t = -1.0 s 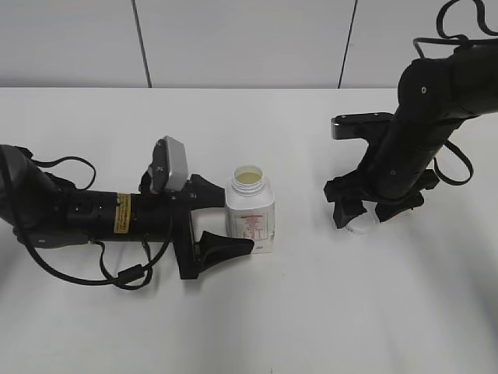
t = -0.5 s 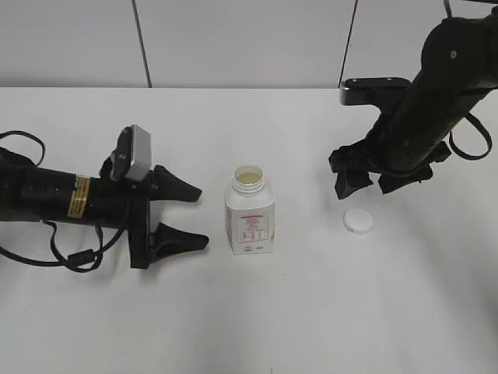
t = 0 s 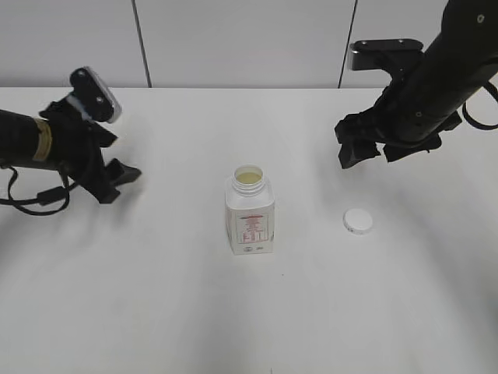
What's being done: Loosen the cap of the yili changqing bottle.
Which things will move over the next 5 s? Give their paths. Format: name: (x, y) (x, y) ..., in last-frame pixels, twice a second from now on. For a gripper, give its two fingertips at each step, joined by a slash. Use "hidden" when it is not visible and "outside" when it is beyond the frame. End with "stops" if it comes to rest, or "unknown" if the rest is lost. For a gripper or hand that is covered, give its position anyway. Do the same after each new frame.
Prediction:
robot's left gripper: (127, 147)/(142, 172) (12, 153)/(46, 166) outside/(18, 139) outside/(6, 143) outside/(6, 123) outside outside outside stops
robot's right gripper: (344, 163)/(384, 156) (346, 131)/(386, 123) (376, 97)/(419, 86) (439, 103)/(485, 96) (483, 89)/outside outside outside outside stops

